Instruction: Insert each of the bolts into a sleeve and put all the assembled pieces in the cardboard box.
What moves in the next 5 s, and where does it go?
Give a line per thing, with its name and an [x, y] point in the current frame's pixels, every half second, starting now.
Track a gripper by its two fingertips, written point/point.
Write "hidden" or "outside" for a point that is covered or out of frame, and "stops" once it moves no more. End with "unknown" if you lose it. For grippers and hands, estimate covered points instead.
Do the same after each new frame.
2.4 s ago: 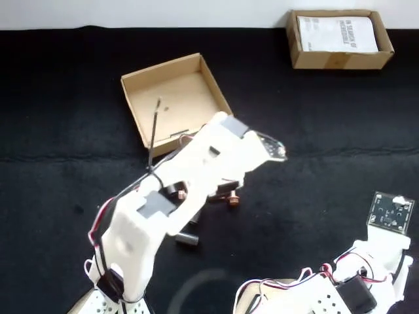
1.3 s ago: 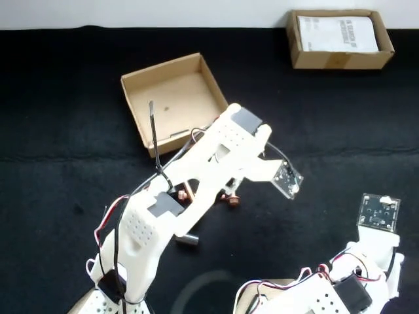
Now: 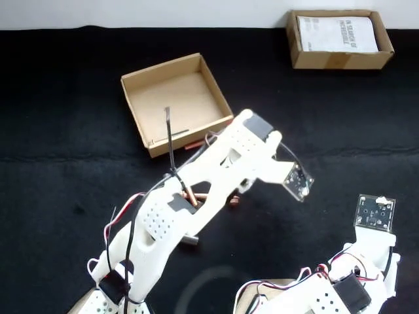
copper bolt: [232, 184] [245, 175] [258, 166] hidden [258, 76] [188, 98] [202, 130] [239, 131] [244, 125] [245, 127] [245, 134]
black sleeve: hidden hidden hidden [343, 205] [289, 175] [261, 166] [245, 169] stops
left gripper: [230, 179]/[233, 188] [243, 170]/[246, 179] [255, 162]/[258, 169] [283, 126]/[287, 133] [252, 73]/[262, 78] [182, 100]/[198, 106] [197, 127]/[211, 131] [235, 126]/[248, 130] [241, 121]/[253, 125] [242, 124]/[255, 128] [241, 131]/[254, 135]
right gripper: [353, 255]/[367, 256] [353, 255]/[367, 256] [353, 255]/[367, 256] [334, 207]/[350, 209] [278, 173]/[297, 175] [249, 164]/[268, 163] [234, 168]/[253, 166] stops

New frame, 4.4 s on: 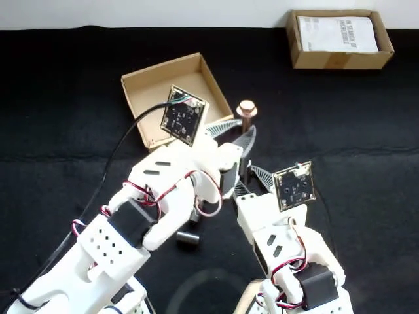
copper bolt: [245, 126] [246, 135] [239, 131] [239, 132] [238, 133] [239, 148] [239, 168] [246, 167] [232, 120] hidden hidden
black sleeve: [245, 171] [245, 173] [248, 170] [243, 173] [242, 173] [241, 173] [240, 173] [246, 165] [233, 118] hidden hidden
left gripper: [242, 122]/[255, 126] [243, 132]/[255, 136] [235, 128]/[248, 130] [234, 129]/[247, 131] [233, 130]/[246, 133] [232, 144]/[251, 151] [230, 161]/[257, 173] [209, 176]/[233, 191] [145, 176]/[153, 180] [105, 195]/[109, 196] [97, 205]/[101, 207]
right gripper: [234, 170]/[251, 166] [234, 171]/[252, 168] [237, 169]/[254, 166] [232, 172]/[249, 169] [231, 173]/[248, 169] [231, 173]/[248, 169] [232, 173]/[248, 169] [237, 164]/[255, 161] [224, 119]/[241, 114] [186, 118]/[194, 108] [175, 130]/[177, 116]

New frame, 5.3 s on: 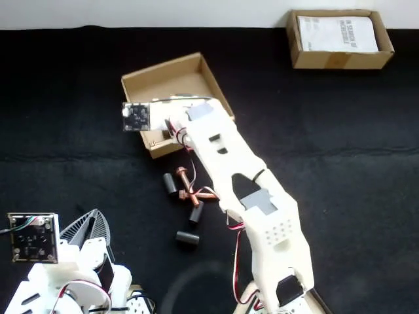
left gripper: [95, 209]/[99, 211] [93, 210]/[98, 211] [89, 212]/[95, 212] [82, 214]/[89, 215] [75, 216]/[83, 218] [71, 218]/[80, 219] [71, 218]/[80, 219] [71, 218]/[80, 219] [87, 199]/[97, 201] [103, 179]/[115, 182] [119, 160]/[132, 164]
right gripper: [174, 137]/[172, 122] [164, 119]/[170, 107] [159, 119]/[170, 109] [159, 145]/[174, 135] [159, 171]/[178, 161] [159, 187]/[181, 177] [160, 188]/[181, 178] [163, 188]/[177, 182] [195, 174]/[210, 170] [228, 161]/[243, 158] [260, 148]/[276, 146]

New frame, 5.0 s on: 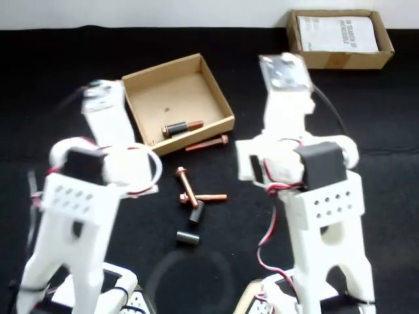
black sleeve: hidden [284, 178] [283, 193] [282, 190] [282, 184] [282, 178] [274, 153] [266, 154] [268, 158] stops
copper bolt: [188, 186] [188, 186] [188, 186] [187, 186] [184, 186] [181, 186] [195, 184] stops
left gripper: [119, 160]/[132, 164] [152, 181]/[165, 185] [163, 179]/[180, 177] [170, 175]/[186, 172] [173, 171]/[187, 170] [176, 168]/[187, 167] [178, 127]/[189, 129] [183, 154]/[198, 157] [190, 168]/[208, 173] [193, 171]/[208, 176] [194, 174]/[206, 177]
right gripper: [260, 148]/[276, 146] [276, 178]/[292, 178] [274, 193]/[291, 192] [273, 190]/[291, 189] [273, 185]/[290, 184] [272, 180]/[290, 179] [262, 154]/[282, 155] [255, 156]/[275, 156] [255, 159]/[276, 160] stops

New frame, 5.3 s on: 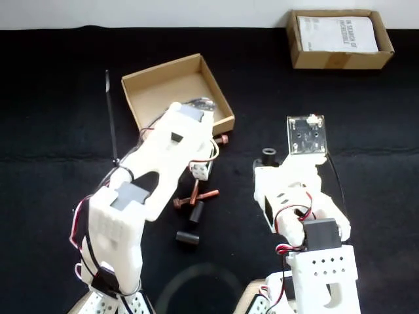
black sleeve: [268, 159] [268, 158] [262, 148] [251, 141] [235, 144] [230, 145] hidden hidden hidden hidden hidden
copper bolt: [197, 184] [195, 167] [207, 119] [199, 54] [174, 103] [192, 118] [216, 117] [231, 116] [236, 110] stops
left gripper: [195, 175]/[205, 178] [194, 160]/[202, 162] [204, 109]/[213, 112] [195, 48]/[208, 50] [168, 95]/[182, 97] [187, 107]/[201, 109] [212, 103]/[227, 105] [229, 101]/[244, 103] [234, 99]/[248, 102] [234, 97]/[249, 100] [235, 89]/[251, 90]
right gripper: [256, 160]/[277, 161] [256, 160]/[277, 160] [249, 150]/[270, 149] [240, 140]/[259, 139] [224, 143]/[243, 142] [219, 145]/[238, 143] [219, 145]/[238, 143] [219, 145]/[238, 143] [223, 145]/[241, 142] [223, 145]/[242, 142] [213, 153]/[231, 148]

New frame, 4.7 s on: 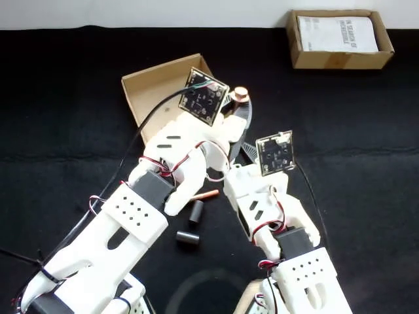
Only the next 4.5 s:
black sleeve: hidden hidden [225, 152] [226, 151] [228, 150] [228, 150] [230, 149] stops
copper bolt: [236, 111] [233, 107] [228, 104] [227, 106] [229, 110] [231, 112] [232, 114] [234, 118] [232, 132] [231, 149]
left gripper: [234, 96]/[249, 99] [232, 87]/[248, 89] [225, 85]/[241, 86] [224, 87]/[240, 89] [225, 93]/[240, 93] [227, 95]/[242, 96] [228, 97]/[243, 97] [229, 102]/[245, 102] [226, 118]/[246, 124] [214, 134]/[245, 151]
right gripper: [223, 145]/[242, 142] [212, 153]/[231, 148] [212, 153]/[230, 148] [213, 152]/[231, 147] [215, 151]/[233, 147] [215, 151]/[234, 147] [218, 150]/[236, 146] [221, 148]/[240, 145] stops

